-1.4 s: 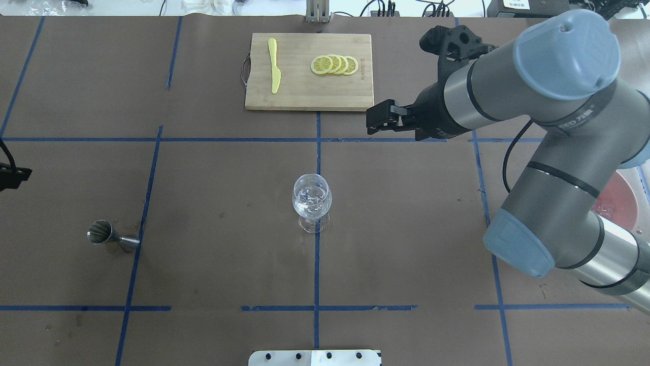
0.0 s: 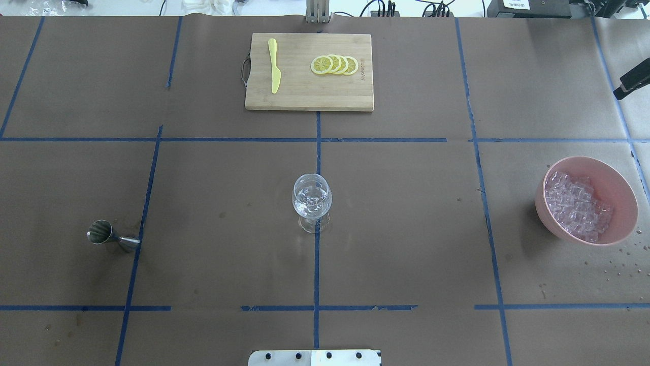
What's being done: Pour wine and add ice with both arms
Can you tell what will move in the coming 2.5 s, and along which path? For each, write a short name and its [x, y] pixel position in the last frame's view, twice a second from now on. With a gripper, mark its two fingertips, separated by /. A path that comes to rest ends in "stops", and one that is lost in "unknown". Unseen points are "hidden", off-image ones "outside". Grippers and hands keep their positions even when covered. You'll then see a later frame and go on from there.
robot's right gripper: [619, 96]/outside outside outside outside stops

